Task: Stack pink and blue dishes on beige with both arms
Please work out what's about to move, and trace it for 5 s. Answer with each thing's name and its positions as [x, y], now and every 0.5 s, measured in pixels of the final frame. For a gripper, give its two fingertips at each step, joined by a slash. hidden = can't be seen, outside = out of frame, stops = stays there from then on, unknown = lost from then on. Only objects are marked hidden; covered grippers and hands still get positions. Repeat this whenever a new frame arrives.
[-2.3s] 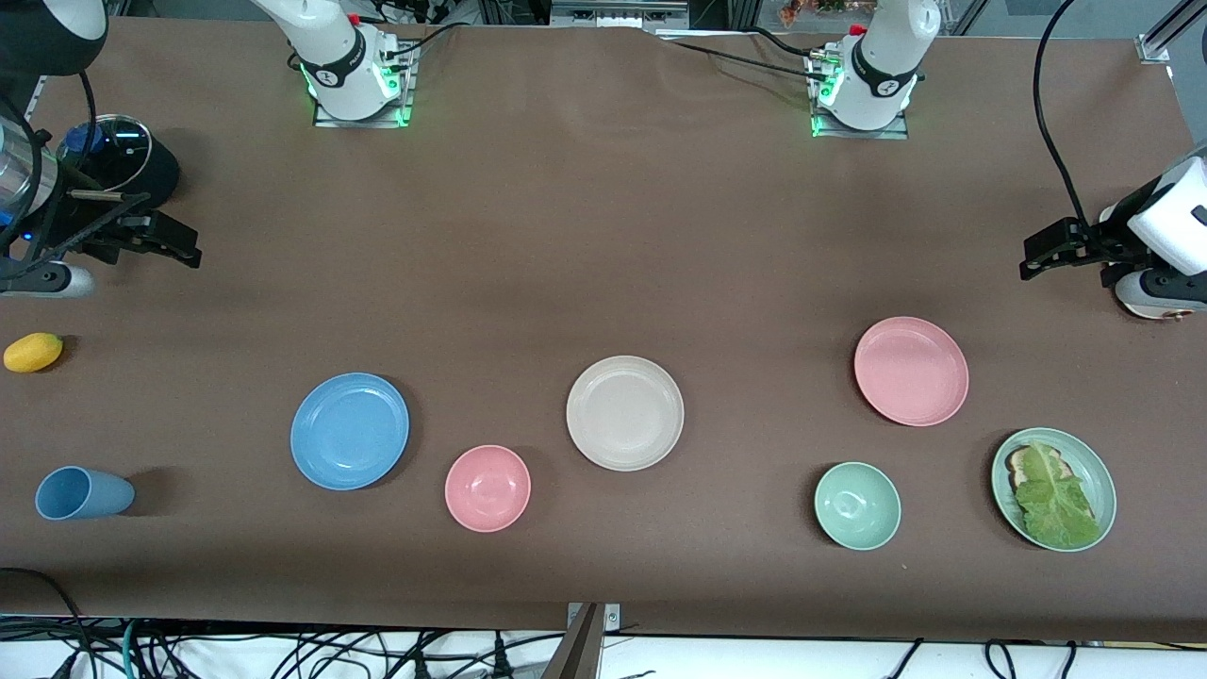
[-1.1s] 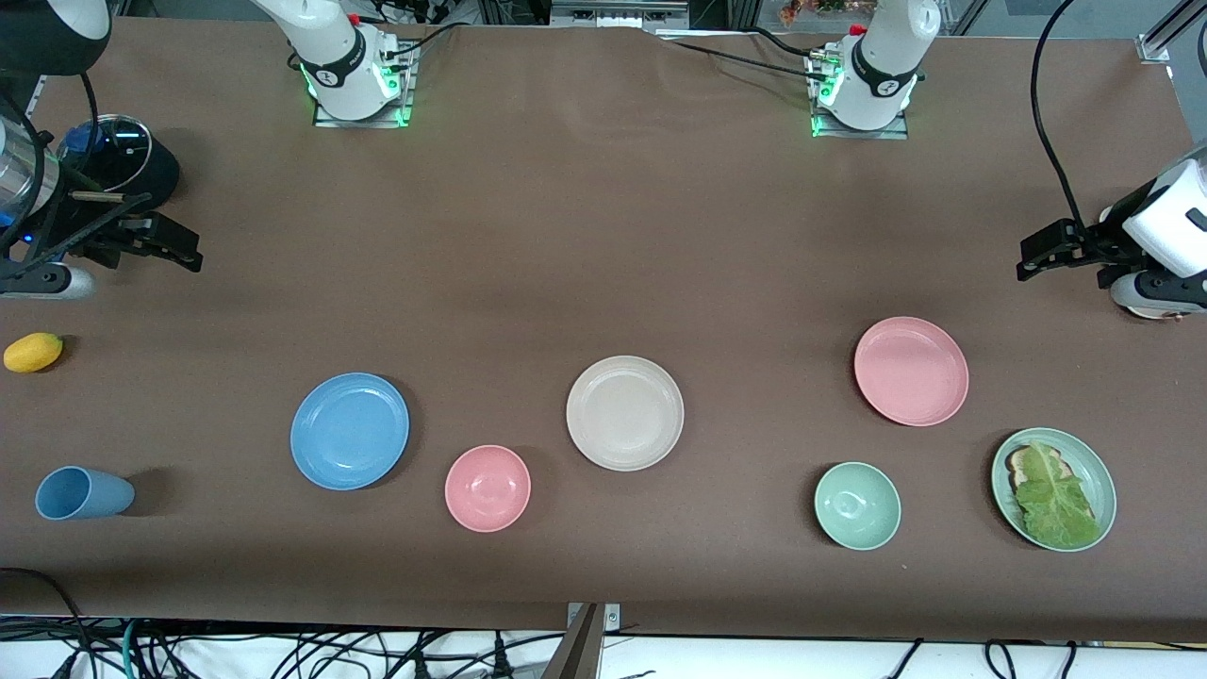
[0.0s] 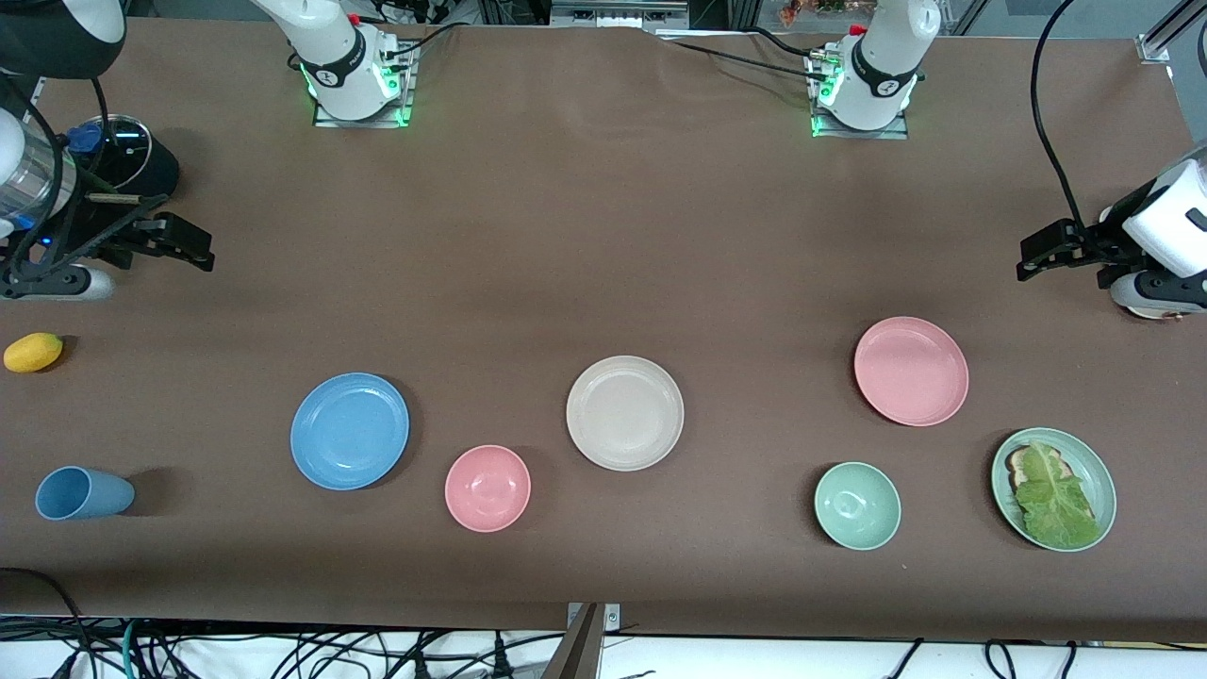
robot's right gripper: [128, 260]/[204, 262] [179, 268]/[251, 266] [200, 270]/[271, 266] [177, 318]/[253, 315] [169, 325]/[246, 322] [174, 302]/[251, 299] [153, 297]/[231, 296] [129, 298]/[203, 299] [114, 300]/[187, 300] [124, 307]/[195, 304] [149, 327]/[217, 323]

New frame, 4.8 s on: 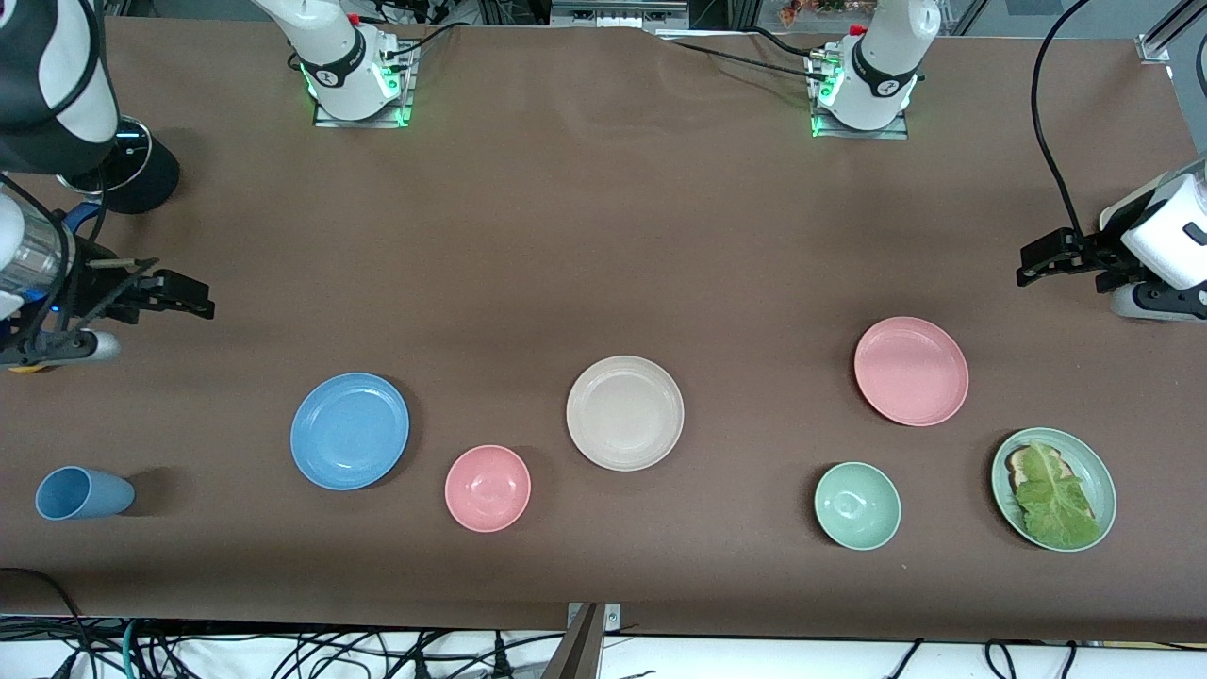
pink plate: [911, 372] [911, 372] [911, 372] [911, 372] [911, 372] [911, 372] [910, 370] [909, 369] [884, 368] [803, 368] [712, 373]
robot's left gripper: [1022, 278]/[1095, 284] [1010, 285]/[1080, 292] [959, 319]/[1018, 324] [966, 358]/[1020, 360] [952, 367]/[1001, 372] [936, 360]/[978, 364] [951, 364]/[959, 365] [958, 368]/[963, 369] [953, 366]/[956, 366] [863, 357]/[866, 357] [736, 352]/[739, 351]
robot's right gripper: [136, 315]/[206, 310] [171, 349]/[237, 344] [154, 336]/[223, 330] [164, 346]/[232, 340] [228, 411]/[286, 406] [257, 427]/[309, 423] [255, 425]/[301, 423] [265, 425]/[302, 423] [270, 423]/[301, 422] [277, 423]/[300, 421] [288, 422]/[296, 422]

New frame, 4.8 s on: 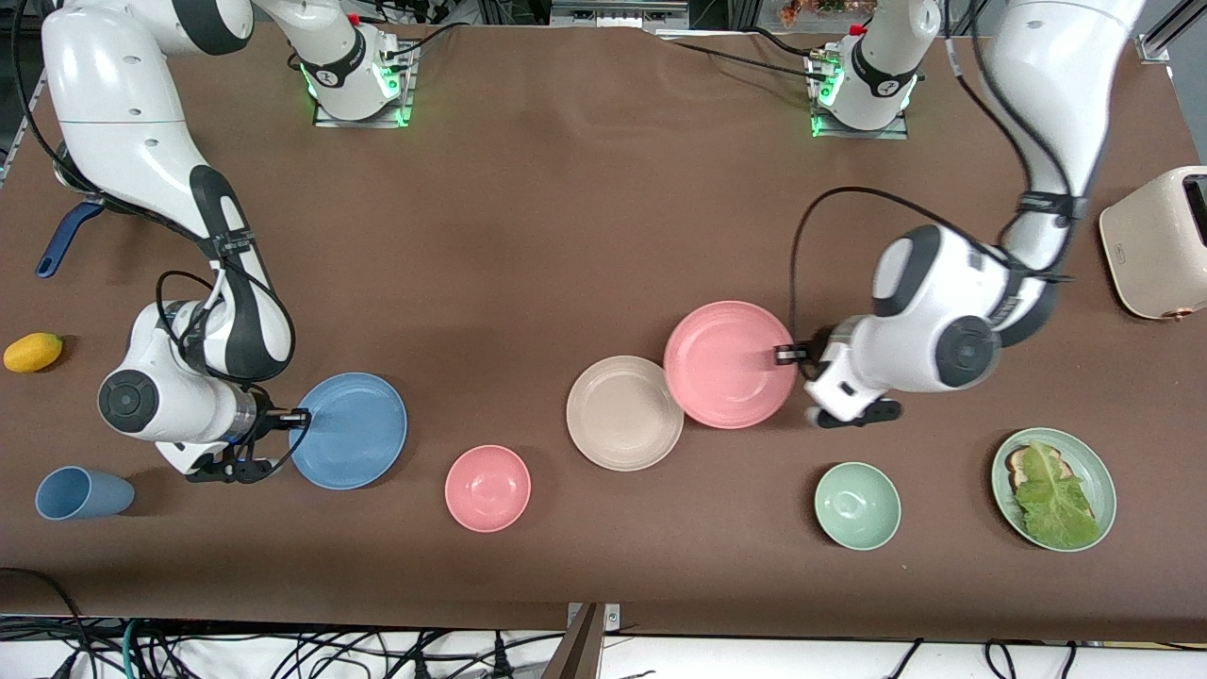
pink plate: [730, 364] [686, 386] [643, 408] [624, 411] [624, 411] [624, 411] [624, 411] [624, 411] hidden hidden hidden
blue plate: [347, 430] [348, 426] [349, 422] [351, 424] [369, 422] [449, 415] [529, 424] [598, 425] [622, 413] stops
robot's left gripper: [784, 351]/[787, 351] [698, 364]/[701, 363] [691, 386]/[694, 385] [684, 403]/[706, 396] [739, 421]/[784, 402] [820, 413]/[866, 397] [884, 404]/[932, 393] [963, 374]/[1017, 371] [989, 355]/[1049, 352] [1004, 321]/[1076, 319] [1014, 279]/[1088, 278]
robot's right gripper: [283, 422]/[298, 421] [289, 422]/[293, 422] [289, 423]/[293, 422] [287, 425]/[290, 425] [301, 425]/[304, 424] [382, 408]/[385, 409] [473, 399]/[476, 400] [553, 391]/[555, 392] [574, 376]/[577, 377] [568, 377]/[578, 383] [534, 375]/[574, 398]

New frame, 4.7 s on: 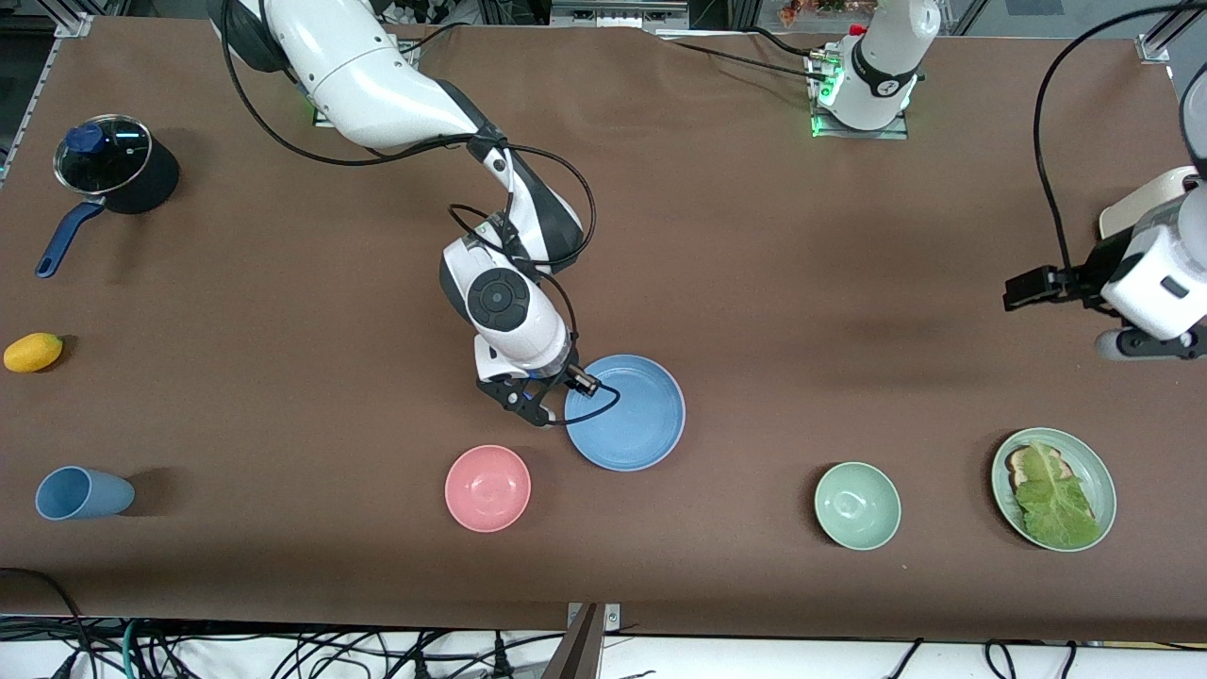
robot's left gripper: [1009, 302]/[1081, 299] [1020, 269]/[1094, 270] stops
robot's right gripper: [560, 375]/[582, 389] [500, 377]/[548, 401] [337, 351]/[400, 367] [198, 278]/[270, 288] [150, 247]/[222, 252] [148, 245]/[223, 248] stops

